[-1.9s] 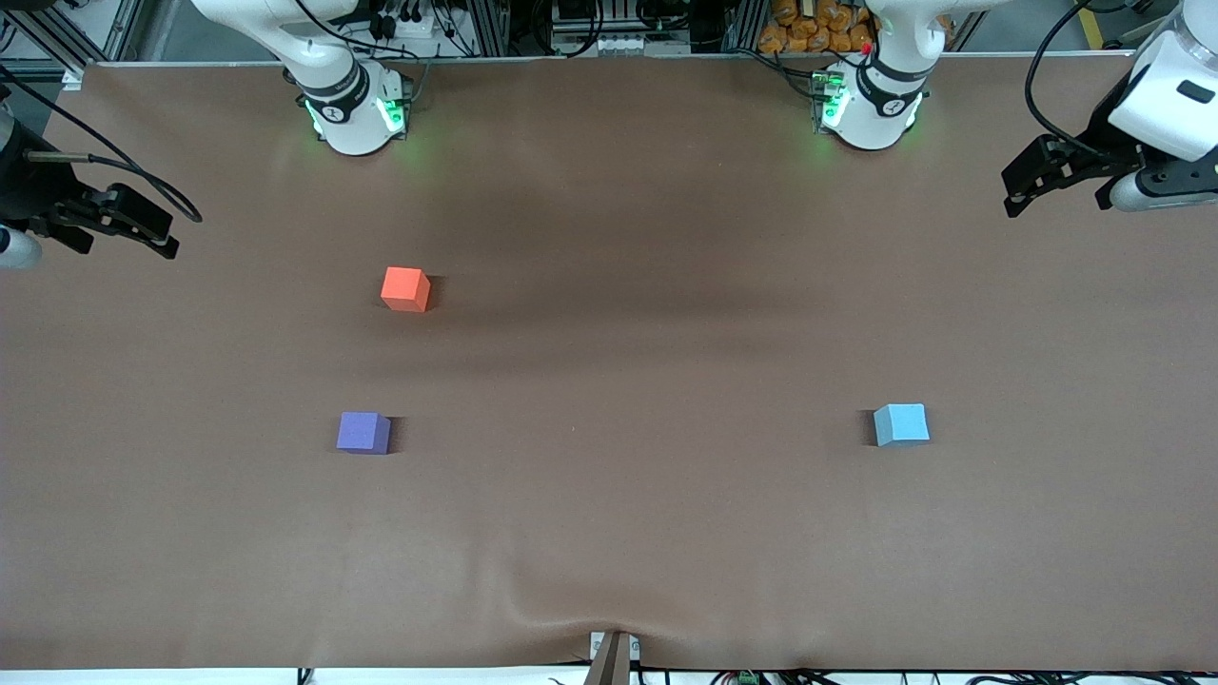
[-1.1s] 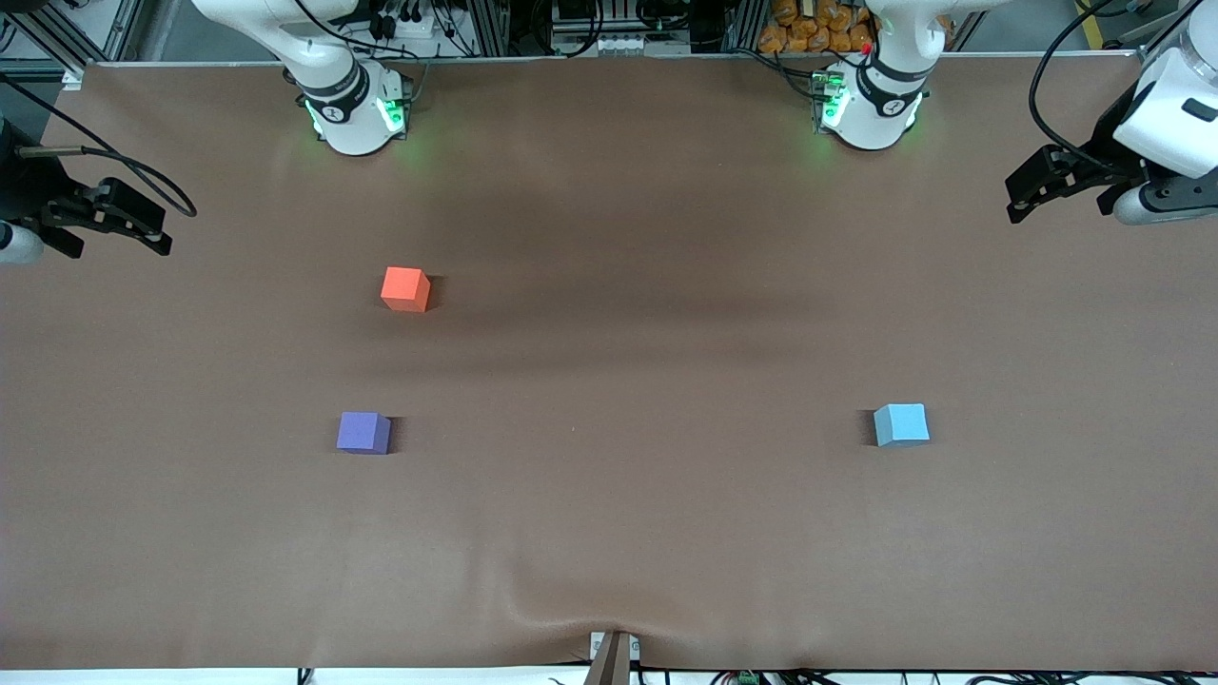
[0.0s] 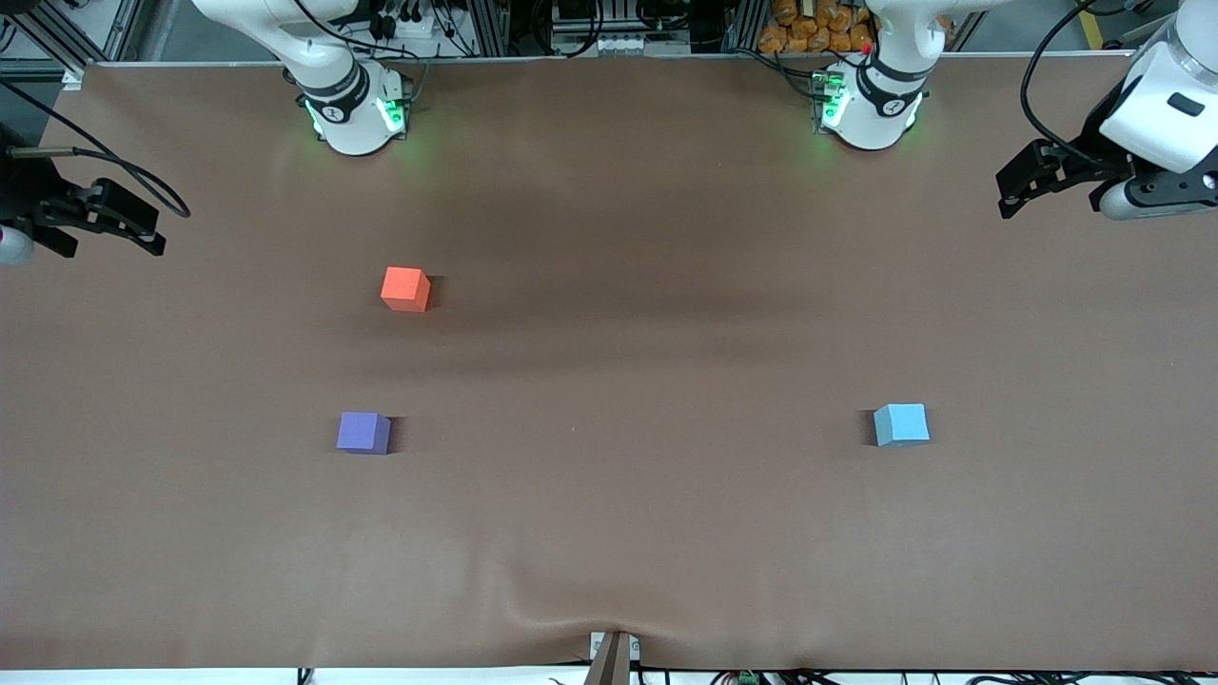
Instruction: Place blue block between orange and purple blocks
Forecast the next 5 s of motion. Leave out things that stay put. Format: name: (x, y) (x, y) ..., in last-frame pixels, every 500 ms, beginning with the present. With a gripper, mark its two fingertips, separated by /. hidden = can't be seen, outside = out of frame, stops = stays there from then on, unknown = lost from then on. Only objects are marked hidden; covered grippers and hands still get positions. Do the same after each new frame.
light blue block: (900, 424) (900, 424) (900, 424) (900, 424) (900, 424) (899, 425) (899, 426) (895, 427) (874, 432) hidden hidden
robot's left gripper: (1006, 212)/(1089, 204) (1005, 213)/(1088, 205) (1001, 217)/(1084, 210) (970, 276)/(1044, 270) (930, 388)/(986, 380) (892, 412)/(942, 405) (881, 419)/(929, 412) (881, 425)/(912, 420) (838, 421)/(868, 420) (665, 349)/(694, 356) (560, 297)/(587, 303)

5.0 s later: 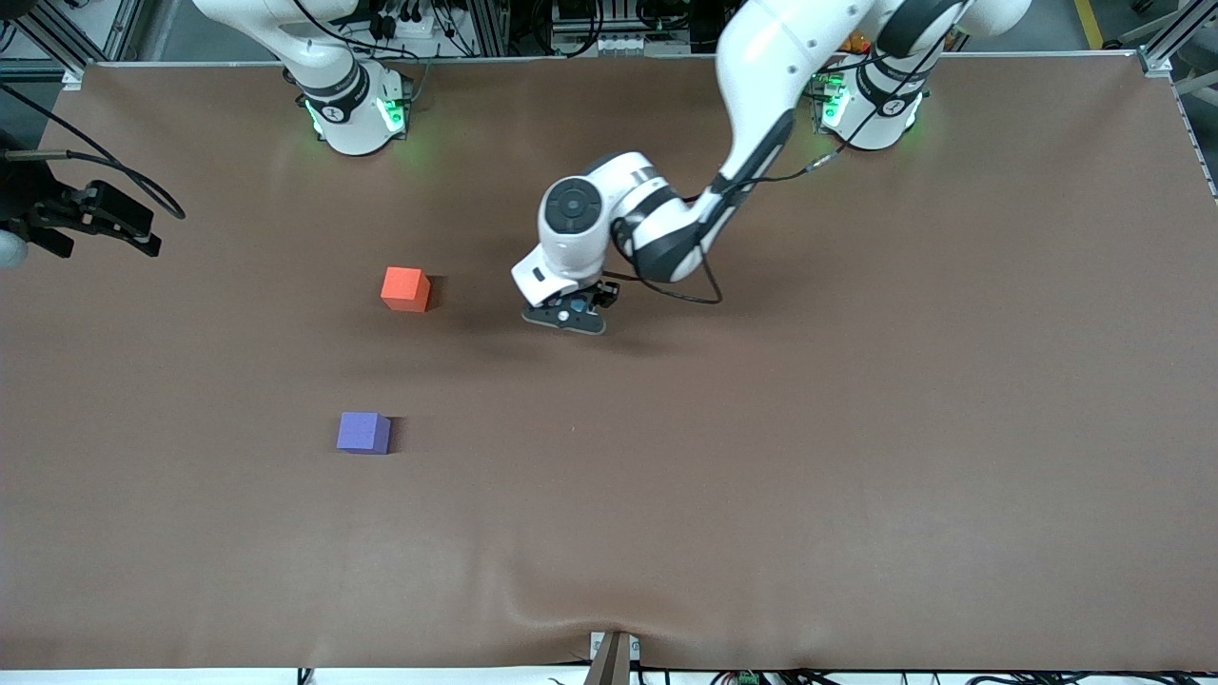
light blue block: hidden (565, 308) (565, 308) (565, 308) (565, 308) (565, 308) (565, 308) (564, 309) (560, 313) (447, 344) (393, 351)
robot's left gripper: (560, 297)/(587, 303) (547, 300)/(583, 306) (553, 305)/(609, 310) (753, 313)/(828, 310) (951, 281)/(1030, 265) (1004, 266)/(1081, 247) (1041, 266)/(1120, 249) (1041, 264)/(1121, 249) (1036, 263)/(1116, 249) (1040, 247)/(1122, 233) (1038, 247)/(1119, 233)
robot's right gripper: (73, 250)/(154, 249) (73, 250)/(154, 249) (86, 260)/(165, 259) (260, 300)/(326, 290) (425, 317)/(485, 313) (520, 318)/(573, 318) (529, 305)/(579, 308) (538, 303)/(586, 308) (548, 306)/(576, 310) (427, 339)/(457, 341) (376, 344)/(404, 346)

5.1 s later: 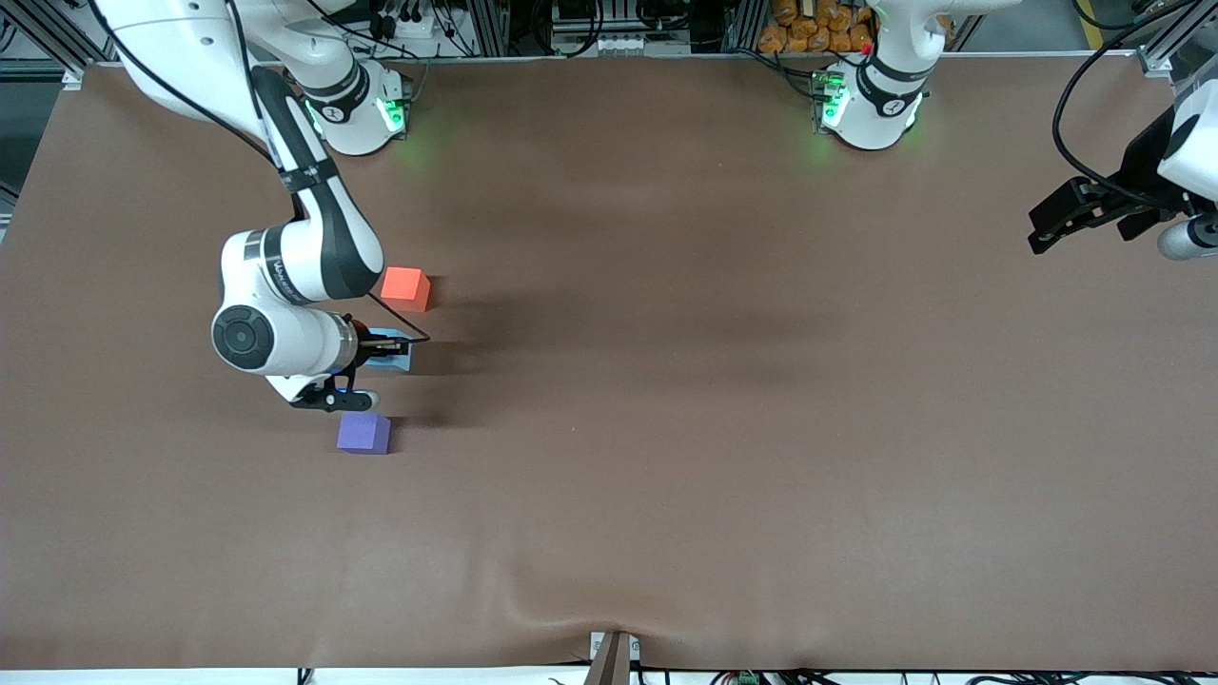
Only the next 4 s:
robot's left gripper: (1037, 247)/(1119, 233) (1025, 245)/(1107, 233) (1024, 244)/(1106, 232) (1022, 243)/(1104, 231) (1009, 237)/(1091, 226) (998, 234)/(1080, 226) (994, 232)/(1077, 224) (1000, 222)/(1084, 213) (998, 221)/(1082, 212)
robot's right gripper: (371, 346)/(399, 347) (357, 353)/(384, 354) (364, 353)/(390, 354) (369, 353)/(395, 353) (334, 353)/(384, 355) (201, 355)/(264, 358) (51, 266)/(130, 274) (36, 211)/(118, 221) (41, 217)/(123, 226)

